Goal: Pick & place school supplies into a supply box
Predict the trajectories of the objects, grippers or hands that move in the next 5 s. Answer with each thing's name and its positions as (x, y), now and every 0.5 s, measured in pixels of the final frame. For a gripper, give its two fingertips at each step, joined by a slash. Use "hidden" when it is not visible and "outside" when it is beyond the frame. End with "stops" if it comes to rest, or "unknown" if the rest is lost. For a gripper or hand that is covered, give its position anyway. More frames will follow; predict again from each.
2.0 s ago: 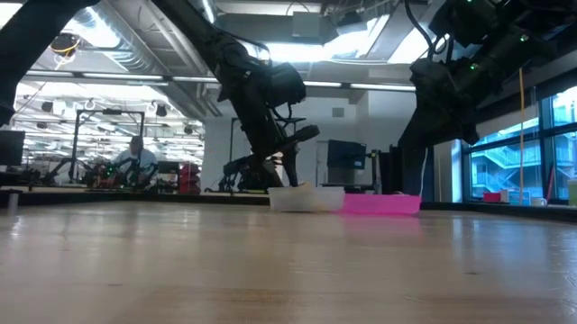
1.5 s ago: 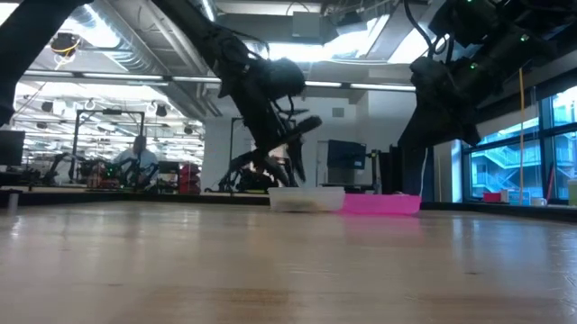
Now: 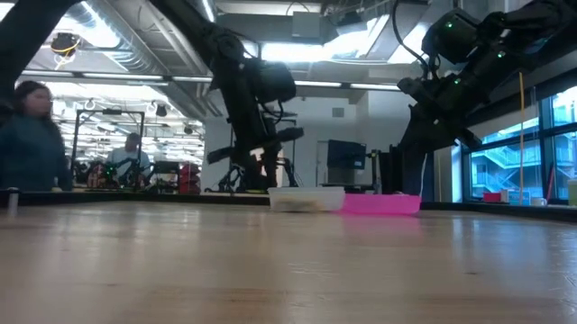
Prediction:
clear supply box with pink lid: (343, 202) (343, 202) (340, 202) (352, 204) (351, 204) (349, 200) (344, 180) (340, 174) (338, 171) (335, 167) (334, 166)
robot's left gripper: (263, 188)/(273, 186) (268, 193)/(271, 192) (270, 193)/(270, 192) (275, 193)/(275, 193) (275, 193)/(276, 193) (275, 193)/(275, 193) (271, 194)/(272, 194) stops
robot's right gripper: (399, 151)/(407, 158) (415, 164)/(424, 169) (441, 180)/(441, 181) (466, 191)/(466, 191) (455, 217)/(455, 217) (439, 208)/(439, 208) (421, 189)/(421, 189) (407, 172)/(407, 172) (405, 153)/(405, 153) (397, 140)/(397, 140) (394, 135)/(394, 135)

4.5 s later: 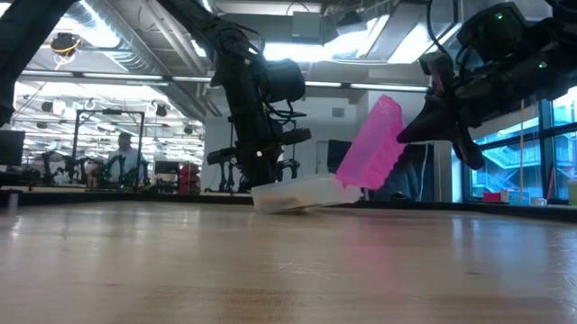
clear supply box with pink lid: (335, 167) (334, 166) (332, 165) (325, 167) (321, 170) (317, 174) (319, 169) stops
robot's left gripper: (269, 195)/(269, 195) (269, 195)/(269, 195) (270, 195)/(270, 195) (270, 195)/(271, 195) (272, 194)/(272, 194) (271, 194)/(279, 193) (273, 184)/(286, 181) (268, 178)/(281, 177) (246, 176)/(258, 178) (224, 194)/(237, 196) (238, 205)/(251, 203)
robot's right gripper: (397, 140)/(397, 140) (394, 135)/(394, 135) (389, 135)/(389, 135) (366, 136)/(366, 136) (355, 144)/(355, 144) (355, 144)/(355, 144) (355, 145)/(355, 145) (356, 146)/(356, 146) (355, 146)/(355, 146) (353, 141)/(353, 141) (353, 141)/(353, 141)

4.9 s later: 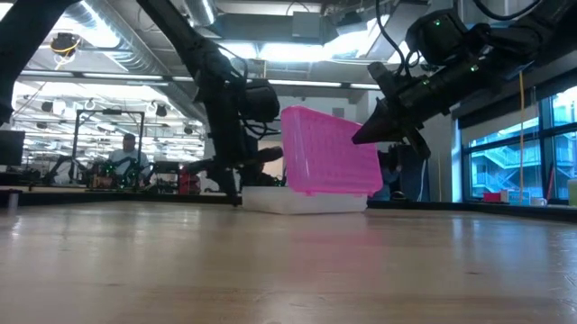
clear supply box with pink lid: (318, 167) (321, 175) (340, 177) (340, 191) (339, 194) (339, 194) (357, 195) (384, 197) stops
yellow pencil: hidden hidden (324, 211) (325, 211) (325, 211) (325, 211) (340, 212) (365, 215) stops
robot's left gripper: (236, 205)/(250, 204) (245, 208)/(260, 205) (262, 210)/(279, 204) (247, 195)/(263, 191) (254, 157)/(267, 152) (253, 157)/(266, 153) (253, 157)/(267, 152) (253, 157)/(267, 152) (254, 154)/(267, 149) (277, 63)/(280, 52) (230, 74)/(228, 61)
robot's right gripper: (353, 141)/(353, 141) (353, 142)/(353, 142) (353, 143)/(353, 143) (351, 140)/(351, 141) (342, 148)/(342, 148) (330, 169)/(330, 169) (348, 175)/(348, 175) (375, 178)/(375, 178) (362, 136)/(362, 136) (422, 74)/(422, 74) (454, 51)/(451, 54)

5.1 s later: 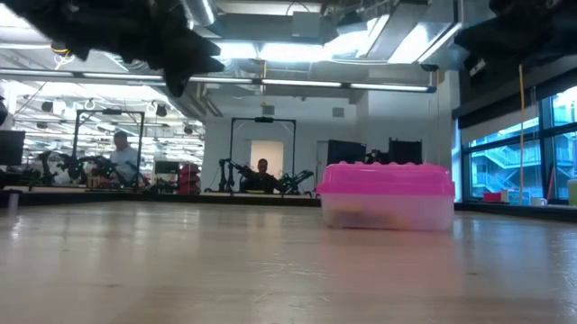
robot's left gripper: (225, 69)/(223, 56) (191, 70)/(188, 57) (170, 71)/(166, 58) (168, 83)/(165, 71) (168, 90)/(165, 79) stops
robot's right gripper: (457, 41)/(454, 44) (467, 35)/(464, 39) (469, 43)/(466, 47) (463, 53)/(461, 56) (462, 80)/(460, 83) stops

